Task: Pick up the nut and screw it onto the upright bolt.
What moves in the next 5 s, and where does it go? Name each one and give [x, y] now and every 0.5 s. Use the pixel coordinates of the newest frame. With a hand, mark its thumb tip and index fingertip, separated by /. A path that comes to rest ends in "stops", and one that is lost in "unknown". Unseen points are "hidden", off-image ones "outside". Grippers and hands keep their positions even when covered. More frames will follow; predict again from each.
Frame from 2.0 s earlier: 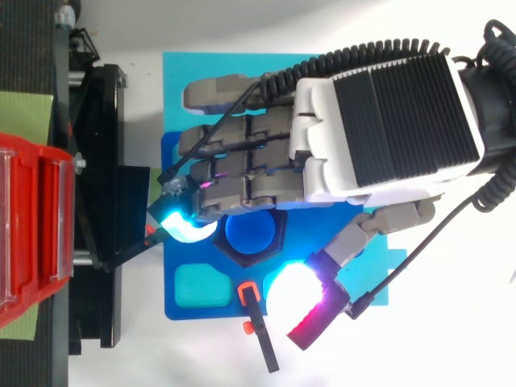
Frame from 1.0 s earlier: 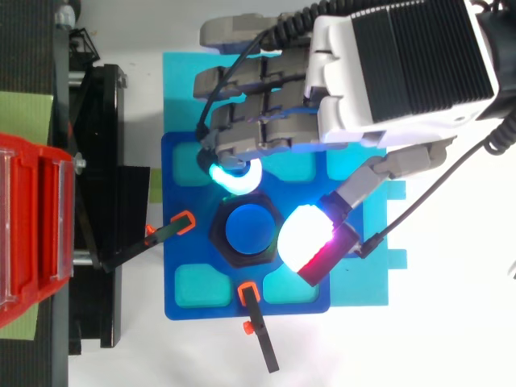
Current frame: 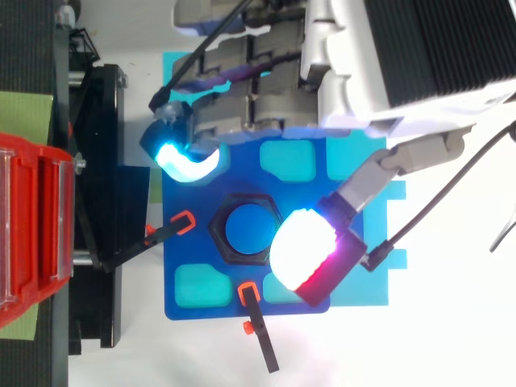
five-fingered robot hand: [289, 264]/[185, 169] [272, 327]/[171, 239] [277, 314]/[189, 228] [274, 276]/[198, 198] [279, 258]/[227, 188] [281, 246]/[248, 182] [278, 257]/[225, 183] [274, 269]/[203, 183] [268, 283]/[197, 195] [262, 298]/[195, 211] [260, 295]/[200, 212]

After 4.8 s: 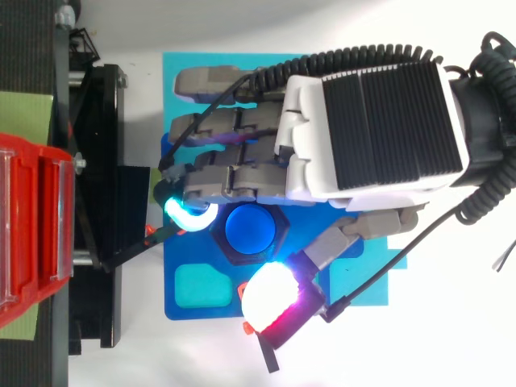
five-fingered robot hand: [259, 306]/[194, 220] [262, 278]/[208, 201] [263, 262]/[210, 186] [259, 265]/[194, 177] [256, 267]/[178, 168] [253, 302]/[177, 203] [256, 312]/[189, 221] [261, 298]/[202, 214] [265, 280]/[210, 201] [269, 263]/[218, 188] [266, 263]/[216, 189]

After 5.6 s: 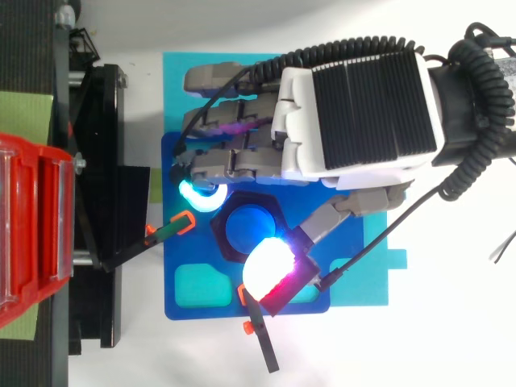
five-fingered robot hand: [258, 277]/[206, 202] [259, 272]/[210, 200] [259, 269]/[211, 198] [316, 254]/[247, 170] [412, 230]/[309, 124] [449, 207]/[343, 99] [470, 184]/[370, 78] [487, 166]/[392, 61] [484, 167]/[392, 59] [481, 168]/[392, 57] [478, 169]/[391, 55]

